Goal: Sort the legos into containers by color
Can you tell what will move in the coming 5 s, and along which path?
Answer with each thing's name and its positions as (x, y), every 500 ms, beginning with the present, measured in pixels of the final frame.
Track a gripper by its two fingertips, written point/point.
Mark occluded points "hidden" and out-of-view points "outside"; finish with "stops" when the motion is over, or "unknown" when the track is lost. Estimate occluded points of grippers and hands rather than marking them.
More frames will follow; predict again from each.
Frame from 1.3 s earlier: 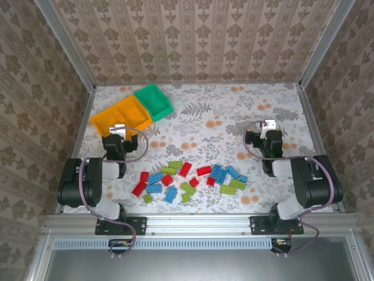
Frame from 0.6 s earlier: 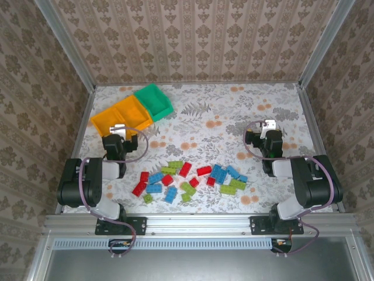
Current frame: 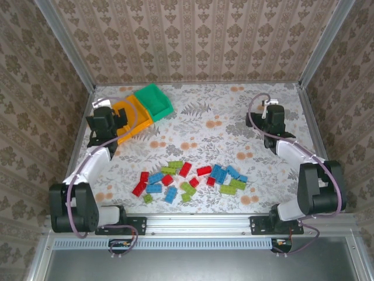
row of joined orange and green bins: (133, 115) (133, 115) (133, 115) (133, 115) (160, 118) (189, 123) (203, 125) stops
robot's left gripper: (95, 116)/(118, 111) (90, 137)/(109, 128) (90, 145)/(105, 135) (101, 140)/(108, 135) (123, 132)/(126, 131) (150, 129)/(153, 129) (163, 131)/(167, 130) (158, 131)/(172, 128) (155, 130)/(171, 128) stops
robot's right gripper: (251, 115)/(271, 116) (247, 133)/(263, 136) (246, 142)/(263, 147) (247, 144)/(263, 149) (247, 146)/(263, 152) (247, 148)/(263, 153) (246, 151)/(262, 158) (234, 161)/(251, 165) (230, 167)/(245, 165) (223, 169)/(235, 161) (228, 176)/(237, 167)

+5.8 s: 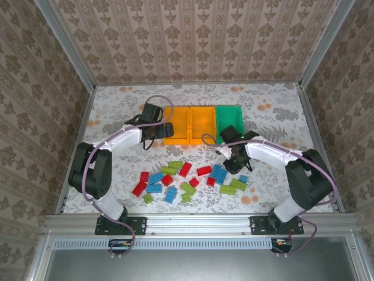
robot's left gripper: (152, 133)/(169, 131) (151, 133)/(169, 131) (162, 131)/(182, 135) (151, 140)/(171, 143) (147, 146)/(167, 149) (157, 158)/(176, 163) (160, 164)/(178, 169) (161, 166)/(176, 170) (161, 167)/(175, 171) (161, 167)/(173, 170) (160, 139)/(173, 141)
robot's right gripper: (232, 169)/(235, 166) (232, 145)/(236, 143) (229, 134)/(233, 135) (225, 129)/(233, 131) (222, 128)/(237, 131) (224, 133)/(239, 136) (224, 133)/(240, 136) (224, 135)/(240, 137) (225, 135)/(240, 138) (225, 136)/(241, 138) (226, 138)/(242, 140)

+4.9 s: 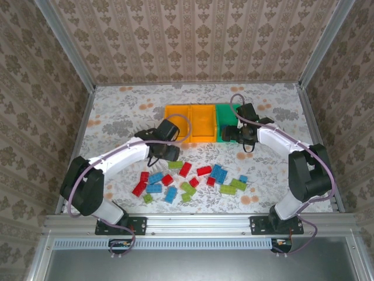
small blue lego brick: (243, 179) (243, 179) (243, 179) (243, 179) (243, 179) (243, 179) (242, 170) (234, 140) (230, 125) stops
robot's left gripper: (161, 152)/(173, 155) (165, 123)/(177, 125) (166, 122)/(179, 123) (170, 123)/(188, 124) (172, 124)/(191, 126) (170, 124)/(189, 126) (169, 125)/(188, 128) (166, 129)/(185, 132) (160, 135)/(179, 138) (158, 136)/(178, 138) (159, 150)/(178, 151)
robot's right gripper: (226, 137)/(242, 139) (227, 140)/(243, 142) (227, 149)/(243, 150) (235, 164)/(251, 167) (242, 179)/(257, 185) (237, 177)/(251, 183) (239, 174)/(245, 176) (234, 139)/(240, 141) (227, 125)/(236, 127) (224, 130)/(239, 132) (226, 141)/(242, 143)

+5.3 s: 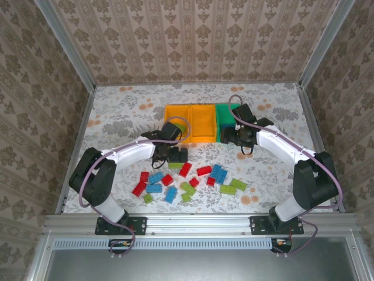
long lime green lego brick: (175, 164) (176, 164) (174, 165) (171, 166) (171, 166) (170, 166) (169, 166) hidden hidden hidden (181, 131)
robot's left gripper: (163, 158)/(183, 158) (163, 163)/(182, 163) (163, 163)/(182, 162) (157, 163)/(177, 163) (159, 165)/(178, 164) (161, 165)/(176, 164) (163, 165)/(174, 164) (166, 139)/(178, 139) (166, 118)/(177, 118) (168, 117)/(182, 116) (167, 122)/(185, 118)
robot's right gripper: (225, 139)/(241, 141) (226, 141)/(241, 144) (226, 141)/(242, 144) (226, 141)/(242, 144) (226, 142)/(242, 145) (226, 142)/(242, 145) (226, 143)/(242, 145) (227, 144)/(243, 146) (212, 153)/(227, 151) (187, 167)/(200, 154) (184, 175)/(195, 159)

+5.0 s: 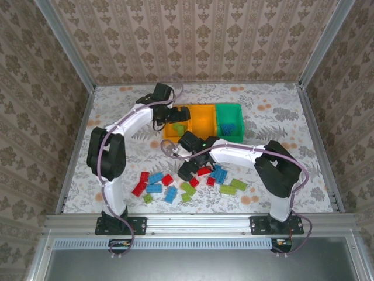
robot's left gripper: (168, 121)/(186, 118) (161, 126)/(178, 121) (156, 132)/(174, 127) (150, 137)/(167, 131) (152, 144)/(172, 141) (160, 154)/(178, 158) (164, 166)/(180, 174) (164, 174)/(177, 182) (164, 176)/(175, 184) (168, 177)/(175, 183) (170, 177)/(175, 181)
robot's right gripper: (184, 175)/(195, 159) (185, 178)/(194, 163) (186, 174)/(192, 164) (186, 159)/(194, 150) (196, 131)/(207, 126) (199, 133)/(211, 129) (197, 133)/(213, 129) (199, 128)/(217, 125) (203, 131)/(221, 129) (211, 133)/(229, 131) (219, 133)/(237, 132)

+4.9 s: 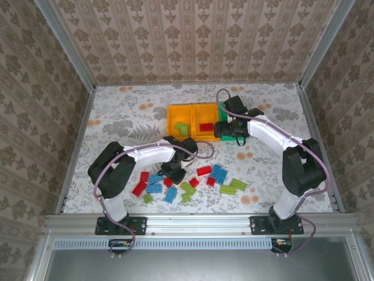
short red lego brick: (169, 181) (178, 170) (189, 144) (198, 124) (201, 129) (205, 131) (205, 131) (205, 131) (205, 131) hidden (205, 131)
robot's left gripper: (170, 177)/(175, 181) (182, 164)/(186, 168) (193, 126)/(198, 129) (199, 115)/(204, 116) (199, 114)/(210, 114) (195, 117)/(212, 115) (188, 118)/(205, 116) (186, 117)/(203, 115) (183, 119)/(200, 116) (178, 123)/(196, 121) (169, 136)/(188, 135)
robot's right gripper: (219, 133)/(237, 132) (220, 135)/(239, 135) (225, 136)/(243, 136) (220, 149)/(238, 149) (204, 164)/(221, 162) (196, 173)/(214, 167) (196, 173)/(213, 168) (196, 174)/(210, 169) (197, 173)/(209, 168) (202, 142)/(215, 140) (201, 124)/(215, 124)

